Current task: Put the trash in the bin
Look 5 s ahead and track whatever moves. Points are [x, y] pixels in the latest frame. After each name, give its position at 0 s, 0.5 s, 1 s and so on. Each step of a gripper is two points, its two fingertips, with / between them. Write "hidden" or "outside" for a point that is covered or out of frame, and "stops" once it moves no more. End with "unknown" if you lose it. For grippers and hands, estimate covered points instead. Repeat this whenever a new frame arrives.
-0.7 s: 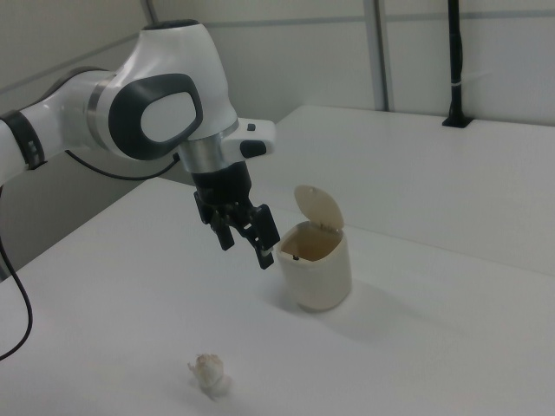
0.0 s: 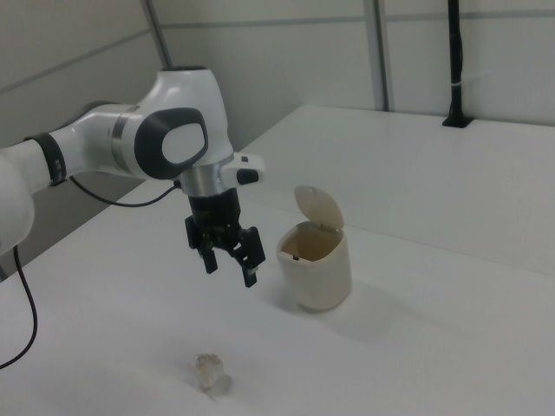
crumpled white paper ball: [208, 371] [208, 371] [208, 371] [208, 371] [232, 331] [255, 291] [278, 250] [296, 231] [310, 216] hidden hidden
small cream bin with hinged lid: [316, 257] [316, 257] [316, 257] [316, 257] [319, 254] [323, 251] [327, 248] stops
gripper: [251, 284]/[215, 273] [221, 330]/[184, 325] [222, 353]/[184, 356] [222, 363]/[192, 368] [216, 365]/[204, 367] [252, 298]/[245, 298] [280, 246]/[273, 246] [295, 227]/[288, 226] [312, 217]/[302, 216] [319, 242]/[289, 236] [291, 242]/[256, 227]

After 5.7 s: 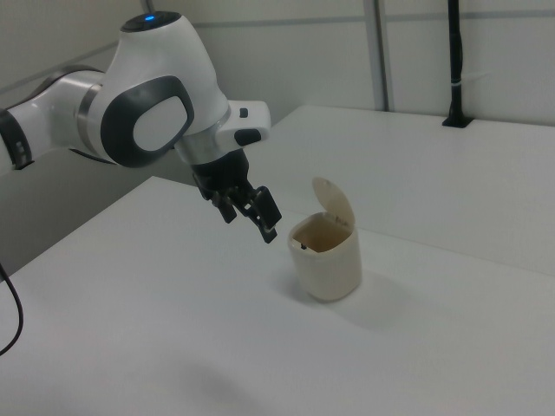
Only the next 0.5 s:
gripper: [271, 237]/[235, 220] [269, 253]/[233, 236]

